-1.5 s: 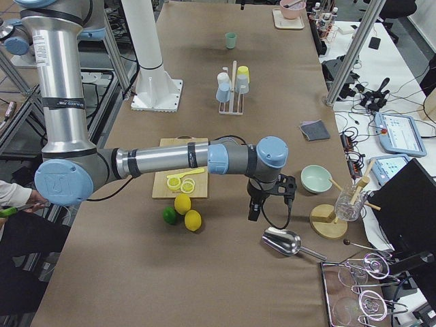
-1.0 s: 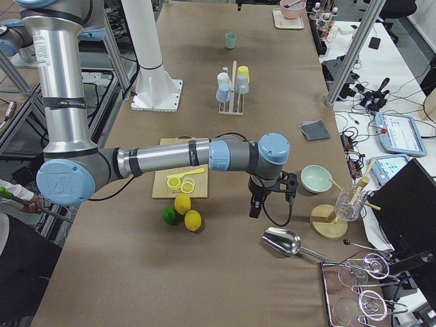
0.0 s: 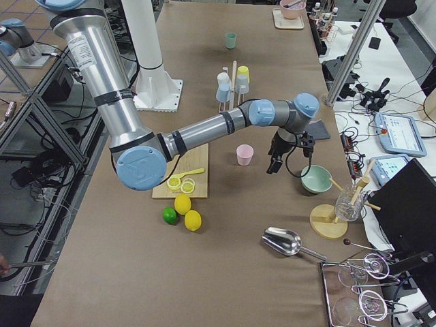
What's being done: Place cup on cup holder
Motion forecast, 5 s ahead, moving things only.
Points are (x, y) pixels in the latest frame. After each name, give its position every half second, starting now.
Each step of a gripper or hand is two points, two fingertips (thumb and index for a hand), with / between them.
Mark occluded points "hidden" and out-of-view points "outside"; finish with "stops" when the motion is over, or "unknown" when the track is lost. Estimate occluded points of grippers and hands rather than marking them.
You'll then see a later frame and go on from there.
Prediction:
human hand: (8, 265)/(7, 271) outside outside outside outside outside outside (4, 280)/(3, 285) (4, 279)/(2, 284) (2, 274)/(1, 280) outside
robot's left gripper: outside outside outside outside/(271, 6) (261, 5)/(263, 15) (255, 14)/(257, 23) (249, 21)/(250, 30) (240, 26)/(240, 35) (234, 28)/(233, 37) (231, 31)/(230, 39) (228, 32)/(227, 40)
robot's right gripper: (270, 156)/(269, 173) (269, 147)/(269, 162) (266, 146)/(267, 161) (263, 147)/(264, 162) (257, 148)/(259, 163) (252, 151)/(254, 165) (250, 150)/(251, 165) (248, 151)/(248, 166) (245, 152)/(245, 166) (245, 154)/(245, 165) (252, 152)/(252, 163)

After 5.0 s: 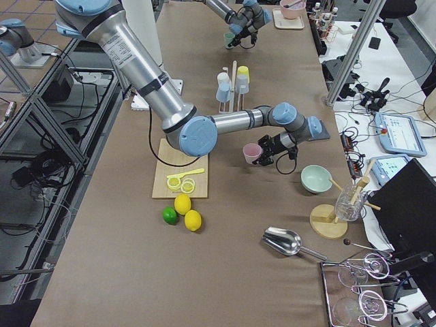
pink cup: (252, 153) (257, 139) (262, 124) (267, 110) (266, 105) (264, 100) (260, 94) (253, 88) (249, 82) (249, 78) (247, 76)
green cup: (230, 40) (232, 38) (234, 35) (236, 32) (249, 23) (264, 13) (278, 4) hidden hidden (292, 1) (278, 13)
robot's left gripper: (228, 32)/(227, 40) (225, 33)/(224, 40) (224, 34)/(224, 40) (232, 29)/(233, 35) (247, 21)/(248, 26) (263, 13)/(265, 17) (282, 2)/(285, 5) outside outside outside outside
robot's right gripper: (252, 152)/(252, 163) (264, 134)/(268, 147) (270, 118)/(275, 130) (266, 100)/(273, 110) (263, 97)/(272, 102) (263, 95)/(275, 94) (253, 93)/(265, 90) (245, 87)/(256, 83) (241, 81)/(253, 76) (242, 78)/(253, 73) (240, 75)/(250, 70)

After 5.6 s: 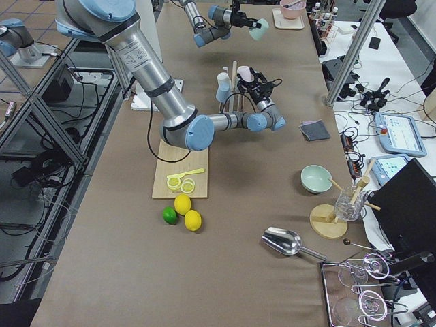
pink cup: (245, 75) (242, 91) stops
green cup: (259, 29) (244, 42) (237, 49) (230, 55) (230, 57) (229, 61) (226, 67) (223, 72) stops
robot's left gripper: (267, 21)/(263, 22) (252, 35)/(247, 37) (239, 45)/(233, 47) (237, 48)/(231, 50) (237, 50)/(231, 53) (237, 53)/(231, 56) (237, 53)/(231, 56) (238, 52)/(231, 56) (240, 48)/(232, 53) (262, 23)/(256, 30) (287, 1)/(285, 11)
robot's right gripper: (238, 73)/(249, 68) (239, 75)/(254, 69) (249, 72)/(265, 69) (269, 71)/(281, 75) (283, 73)/(283, 86) (271, 92)/(267, 108) (253, 111)/(250, 128) (246, 129)/(246, 149) (237, 152)/(247, 170) (241, 170)/(250, 188) (248, 183)/(248, 204)

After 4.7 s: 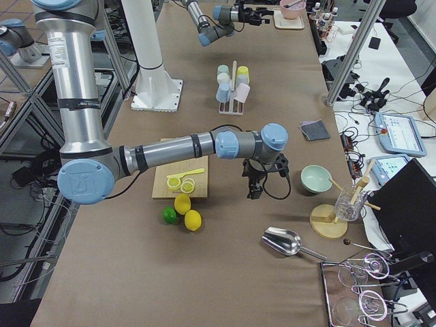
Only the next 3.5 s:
robot's left gripper: (275, 10)/(270, 19) outside/(290, 10) (293, 5)/(291, 15) (277, 16)/(275, 24) (265, 10)/(262, 19) (258, 0)/(256, 8) outside outside/(252, 0)
robot's right gripper: (244, 177)/(250, 196) (249, 188)/(247, 209) (250, 193)/(247, 215) (251, 194)/(247, 216) (248, 198)/(243, 220) (245, 200)/(240, 222) stops

